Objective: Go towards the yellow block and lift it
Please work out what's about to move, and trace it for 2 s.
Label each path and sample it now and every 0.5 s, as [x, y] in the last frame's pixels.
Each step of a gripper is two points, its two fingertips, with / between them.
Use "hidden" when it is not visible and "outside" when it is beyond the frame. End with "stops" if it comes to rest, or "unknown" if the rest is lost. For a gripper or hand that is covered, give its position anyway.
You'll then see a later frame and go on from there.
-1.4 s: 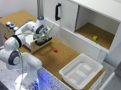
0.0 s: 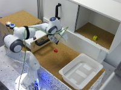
gripper: [66, 39]/[62, 36] [78, 41]/[74, 37] [89, 39]/[84, 36] [95, 39]/[90, 35] [98, 39]/[93, 35]

